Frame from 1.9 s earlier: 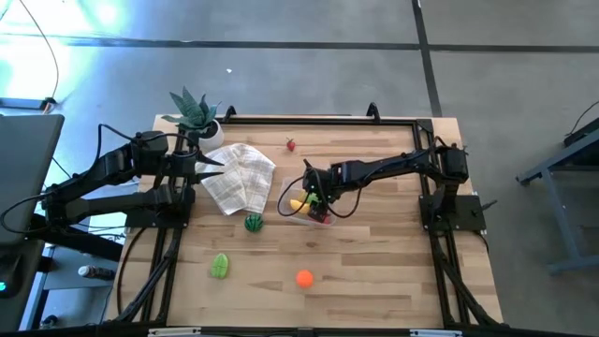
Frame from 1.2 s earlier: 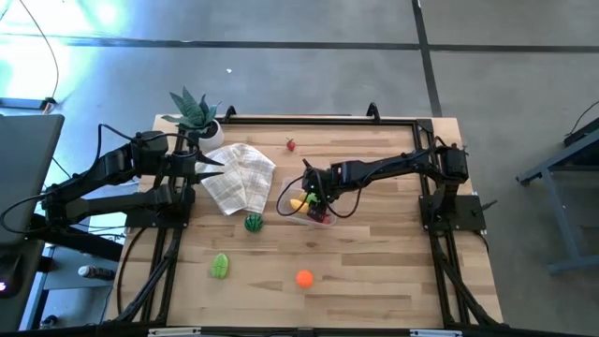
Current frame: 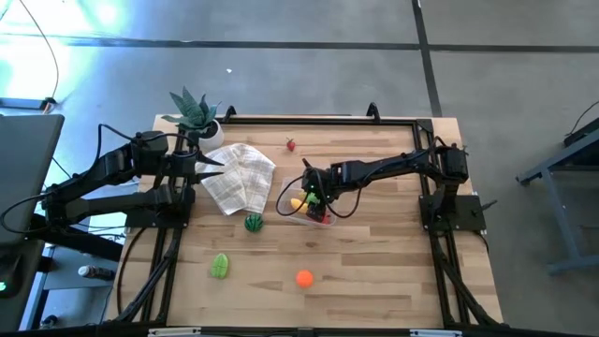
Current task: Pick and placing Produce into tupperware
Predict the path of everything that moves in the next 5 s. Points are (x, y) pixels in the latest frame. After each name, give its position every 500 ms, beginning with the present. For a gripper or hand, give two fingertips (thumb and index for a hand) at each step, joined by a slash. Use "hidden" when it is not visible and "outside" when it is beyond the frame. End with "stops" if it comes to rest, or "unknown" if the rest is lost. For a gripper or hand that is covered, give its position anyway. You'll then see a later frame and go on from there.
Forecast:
robot's right gripper: (310, 210)/(316, 196) (310, 210)/(316, 196) (312, 201)/(319, 186) (315, 246)/(320, 230) (309, 287)/(312, 268) (312, 286)/(316, 267) (316, 295)/(317, 275) (305, 271)/(308, 250) (300, 272)/(310, 254) (301, 286)/(312, 269) (300, 287)/(311, 271)

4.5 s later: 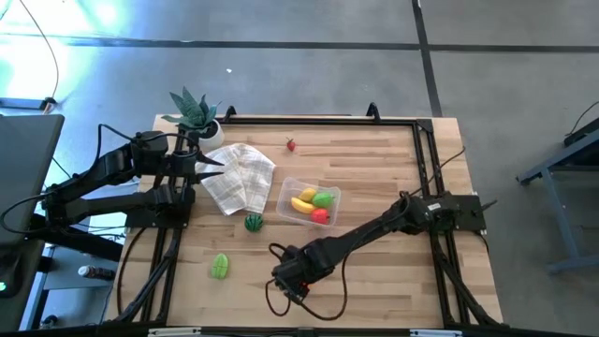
robot's right gripper: (301, 286)/(312, 269) (300, 287)/(311, 271) (300, 287)/(311, 271) (300, 290)/(310, 273) (298, 289)/(308, 273) (299, 289)/(310, 272) (300, 288)/(309, 272) (300, 288)/(309, 273) (302, 287)/(309, 273) (301, 287)/(308, 274) (306, 264)/(312, 249)

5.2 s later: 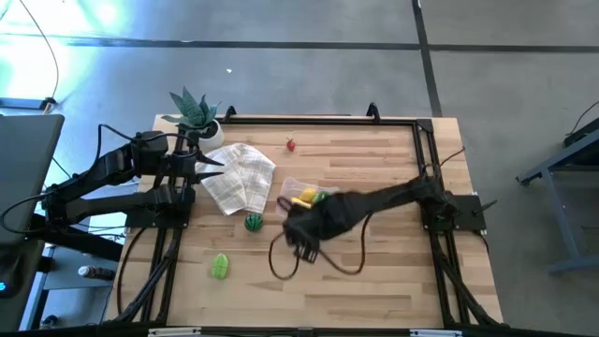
robot's right gripper: (306, 239)/(313, 225) (307, 195)/(315, 183) (304, 207)/(311, 196) stops

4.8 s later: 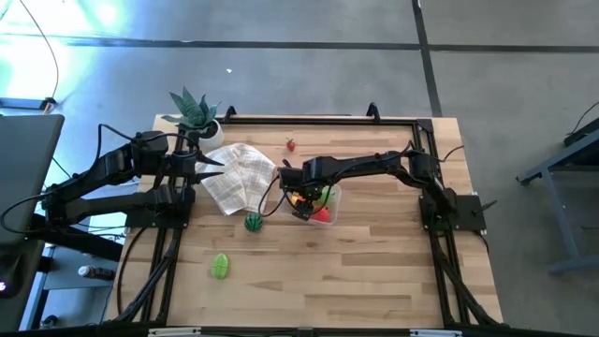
robot's right gripper: (304, 207)/(309, 195) (302, 208)/(307, 196) (301, 211)/(308, 197) (299, 212)/(306, 199) (300, 213)/(307, 199) (300, 210)/(308, 196) (308, 203)/(316, 186) (353, 222)/(360, 207) (388, 229)/(393, 216) (405, 184)/(408, 171) (415, 195)/(413, 189)

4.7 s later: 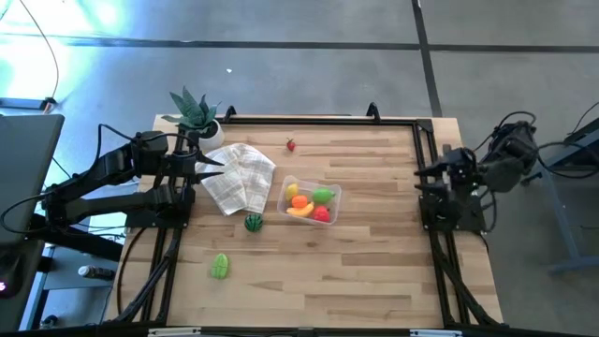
robot's left gripper: (225, 166)/(224, 172) (225, 166)/(224, 172) (225, 166)/(224, 172) (225, 164)/(224, 170) (225, 158)/(225, 164) (233, 141)/(234, 147) (272, 115)/(274, 121) (287, 121)/(290, 126) (298, 126)/(301, 130) (298, 139)/(303, 140) (290, 136)/(295, 137)
robot's right gripper: (413, 185)/(413, 174) (414, 194)/(413, 190) stops

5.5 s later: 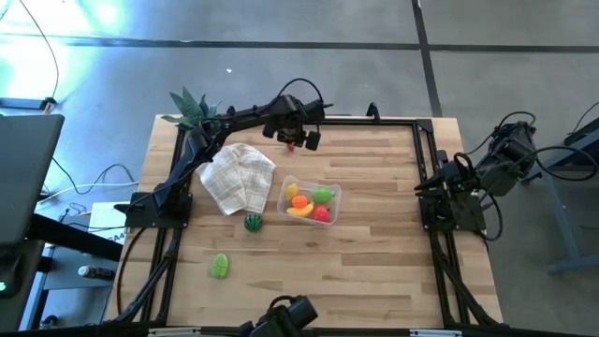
human hand: outside (312, 335)/(314, 329) (311, 334)/(313, 327) (310, 333)/(311, 325) (313, 327)/(315, 318) (315, 322)/(318, 309) (308, 326)/(312, 312) (298, 325)/(306, 309) (294, 323)/(304, 306) (293, 321)/(302, 305) (291, 320)/(298, 307)
robot's left gripper: (290, 141)/(295, 142) (293, 144)/(297, 146) (297, 144)/(301, 146) (298, 142)/(302, 144) (291, 142)/(306, 145) (290, 150)/(308, 148) (290, 147)/(308, 145) (287, 144)/(304, 142) (284, 146)/(301, 143) (285, 149)/(302, 146) (284, 148)/(298, 146)

